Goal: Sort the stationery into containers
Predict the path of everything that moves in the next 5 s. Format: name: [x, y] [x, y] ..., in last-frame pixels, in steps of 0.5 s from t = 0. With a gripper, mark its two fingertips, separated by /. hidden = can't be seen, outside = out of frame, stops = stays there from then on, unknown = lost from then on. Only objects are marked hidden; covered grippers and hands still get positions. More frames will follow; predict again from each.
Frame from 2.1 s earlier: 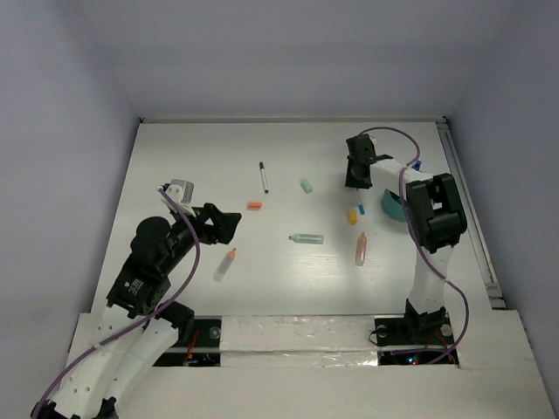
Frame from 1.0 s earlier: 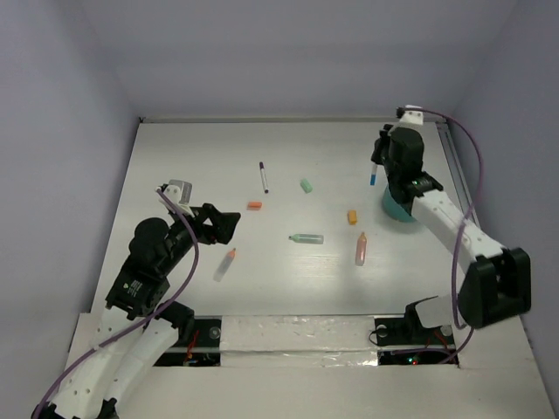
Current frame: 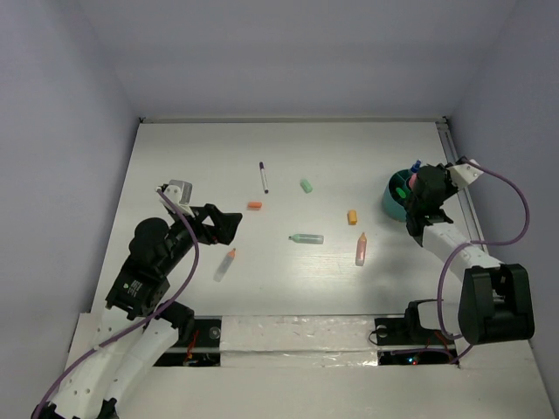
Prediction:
white marker with dark blue cap: [264, 177] [264, 177] [264, 177] [264, 177] [264, 177] [264, 177] [268, 179] [277, 182] [383, 175] hidden hidden
robot's right gripper: [451, 175]/[452, 177] [446, 180]/[448, 182] [438, 178]/[443, 183] [420, 155]/[420, 155] [280, 152]/[294, 151] [259, 169]/[276, 164] [263, 169]/[266, 168] [274, 170]/[274, 170] [395, 122]/[395, 122] [447, 168]/[447, 168] [441, 178]/[441, 178]

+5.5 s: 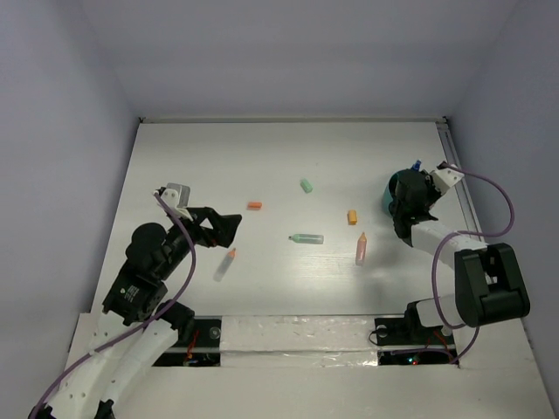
white marker with light blue cap: hidden hidden hidden [413, 203] [413, 203] [410, 204] [400, 198] hidden hidden hidden [398, 197]
white marker with dark blue cap: hidden hidden hidden [411, 201] [411, 201] [408, 201] [401, 196] hidden hidden [399, 196] [399, 196]
robot's left gripper: [212, 209]/[241, 215] [213, 209]/[242, 216] [213, 209]/[242, 216] [212, 209]/[241, 216] [210, 209]/[239, 216] [210, 209]/[240, 217] [210, 209]/[240, 217] [210, 209]/[239, 216] [218, 209]/[245, 214] [257, 222]/[281, 227] [290, 240]/[315, 251]
robot's right gripper: [437, 184]/[437, 184] [431, 187]/[432, 188] [426, 184]/[433, 191] [442, 186]/[442, 186] [434, 196]/[447, 209] [429, 199]/[441, 211] [421, 197]/[434, 210] [418, 201]/[422, 204] [357, 203]/[361, 203] [360, 230]/[377, 233] [356, 241]/[373, 243]

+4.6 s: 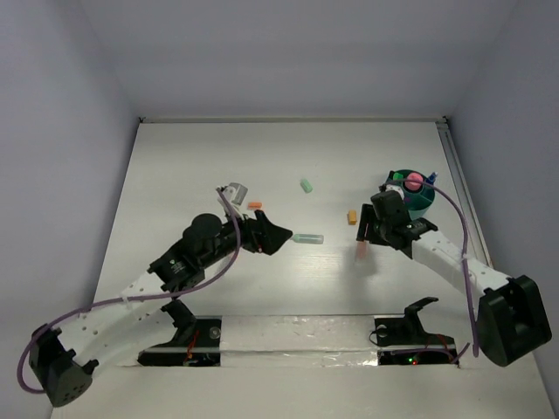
peach highlighter body: [361, 250] [361, 250] [363, 235] [356, 226] [348, 222] [345, 223] [329, 226] [298, 231] [288, 235] [295, 239] [312, 230]
yellow-orange highlighter cap: [352, 216] [352, 216] [352, 216] [352, 216] [352, 216] [352, 216] [352, 216] [352, 216] [352, 216] [351, 212] [346, 192]
robot's left gripper: [268, 225]/[291, 232] [293, 242]/[318, 254] [299, 250]/[323, 262] [328, 242]/[349, 252] [342, 233]/[356, 239] [348, 232]/[352, 234] [316, 222]/[319, 223] [291, 233]/[294, 234] [288, 245]/[291, 246] [293, 250]/[296, 251] [313, 239]/[316, 240]
robot's right gripper: [359, 234]/[377, 237] [357, 243]/[370, 245] [361, 233]/[366, 234] [348, 221]/[353, 222] [343, 223]/[348, 224] [343, 222]/[348, 223] [351, 215]/[361, 217] [352, 225]/[371, 227] [346, 214]/[363, 214] [352, 211]/[355, 211] [344, 174]/[349, 175]

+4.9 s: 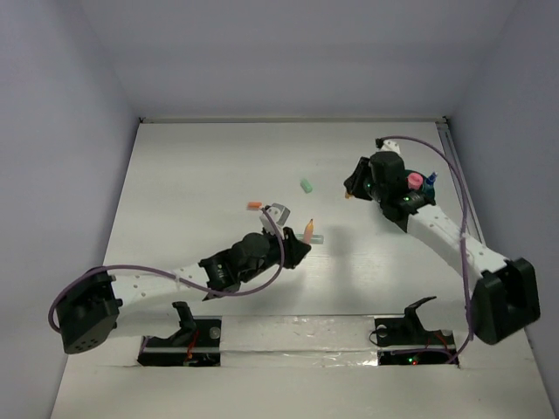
peach highlighter body: [307, 234] [331, 215] [335, 213] [332, 215] [332, 214] [333, 211] [333, 210] [332, 210] [329, 212] [325, 213] hidden
yellow-orange highlighter cap: [348, 192] [338, 194] [336, 193] [338, 192] [336, 194] [335, 196] [335, 197] [334, 199] [331, 201] [328, 203] hidden
robot's left gripper: [306, 244]/[309, 245] [333, 223]/[336, 224] [334, 222]/[337, 224] [331, 225]/[334, 227] [331, 223]/[334, 224] [332, 220]/[335, 221] [331, 218]/[335, 219] [330, 218]/[334, 220] [327, 218]/[331, 220] [320, 220]/[323, 221] [311, 221]/[314, 223]
robot's right gripper: [347, 182]/[352, 183] [334, 185]/[338, 186] [336, 181]/[340, 183] [338, 180]/[343, 181] [337, 180]/[342, 181] [332, 184]/[337, 185] [333, 188]/[338, 189] [332, 190]/[336, 191] [330, 193]/[334, 194] [324, 197]/[328, 198] [314, 201]/[318, 202]

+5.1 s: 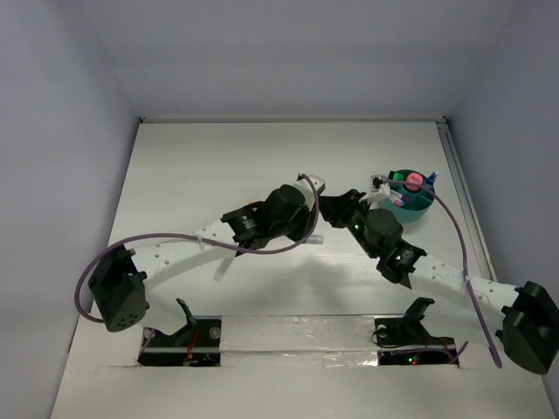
peach highlighter body: hidden [316, 216] [331, 198] [390, 192] hidden hidden hidden hidden hidden [419, 205] hidden
yellow-orange highlighter cap: hidden [321, 206] [339, 185] hidden hidden hidden hidden hidden hidden [429, 202] hidden
robot's left gripper: [309, 222]/[312, 224] [311, 221]/[314, 223] [295, 198]/[318, 210] [283, 214]/[305, 225] [276, 220]/[300, 234] [275, 220]/[299, 235] [277, 220]/[300, 235] [275, 220]/[299, 233] [263, 211]/[289, 219] [249, 213]/[276, 218] [243, 215]/[270, 219]
robot's right gripper: [312, 202]/[316, 203] [320, 200]/[323, 202] [343, 170]/[348, 172] [411, 158]/[417, 162] [458, 181]/[462, 186] [451, 176]/[455, 181] [442, 183]/[446, 188] [434, 176]/[446, 187] [348, 202]/[349, 202] [307, 234]/[326, 224] [301, 235]/[307, 230]

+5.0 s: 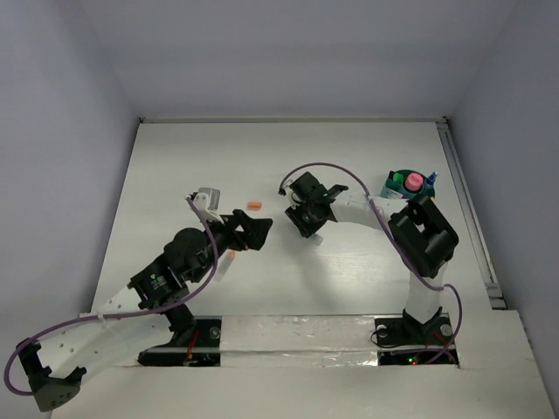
green highlighter body: [307, 235] [302, 226] [297, 218] [294, 212] [294, 211] [293, 210] [291, 209] [281, 210] [271, 212] [265, 213] [265, 214]
robot's left gripper: [243, 215]/[270, 219] [256, 227]/[281, 230] [278, 230]/[299, 233] [289, 225]/[302, 227] [294, 222]/[299, 223] [295, 221]/[302, 223] [293, 222]/[296, 222] [274, 221]/[277, 221] [270, 225]/[273, 226] stops
robot's right gripper: [301, 235]/[307, 230] [298, 228]/[303, 225] [293, 209]/[298, 208] [291, 211]/[296, 211] [289, 213]/[293, 213] [288, 212]/[292, 212] [289, 210]/[299, 209] [309, 205]/[309, 205] [301, 193]/[302, 193] [311, 185]/[314, 185] [304, 178]/[319, 181]

